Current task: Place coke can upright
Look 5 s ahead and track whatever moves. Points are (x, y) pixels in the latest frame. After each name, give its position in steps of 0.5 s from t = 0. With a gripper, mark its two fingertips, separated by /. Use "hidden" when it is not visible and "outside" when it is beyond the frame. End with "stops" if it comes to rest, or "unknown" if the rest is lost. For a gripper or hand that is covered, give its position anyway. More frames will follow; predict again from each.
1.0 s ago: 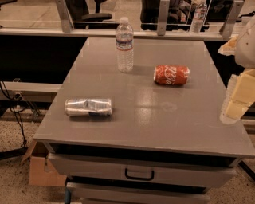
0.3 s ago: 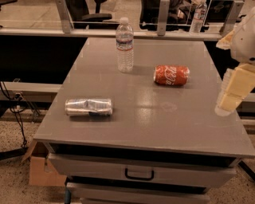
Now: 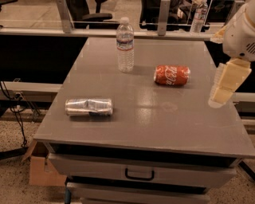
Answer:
red coke can: (172, 75) (172, 75) (172, 75) (172, 75) (172, 75) (172, 75) (172, 75) (172, 75) (171, 75) (172, 65) (176, 53)
robot gripper: (214, 104)/(212, 39) (195, 94)/(193, 34) (185, 90)/(183, 35) (182, 90)/(181, 36) (177, 90)/(178, 38) (171, 90)/(171, 42) (167, 90)/(167, 47) (163, 87)/(163, 55) (159, 83)/(159, 65) (158, 70)/(161, 53) (161, 56)/(167, 38)

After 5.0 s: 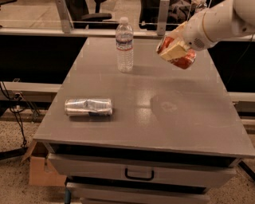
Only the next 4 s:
red coke can: (176, 53) (179, 53) (180, 57) (180, 63) (180, 69) (180, 73) (183, 75) (185, 77) (186, 77)
robot gripper: (161, 56)/(167, 38) (165, 51)/(175, 35) (168, 52)/(180, 40) (170, 57)/(182, 47) (170, 62)/(183, 54) (170, 67)/(187, 58) (169, 75)/(197, 63) (170, 83)/(208, 68) (177, 90)/(222, 73)

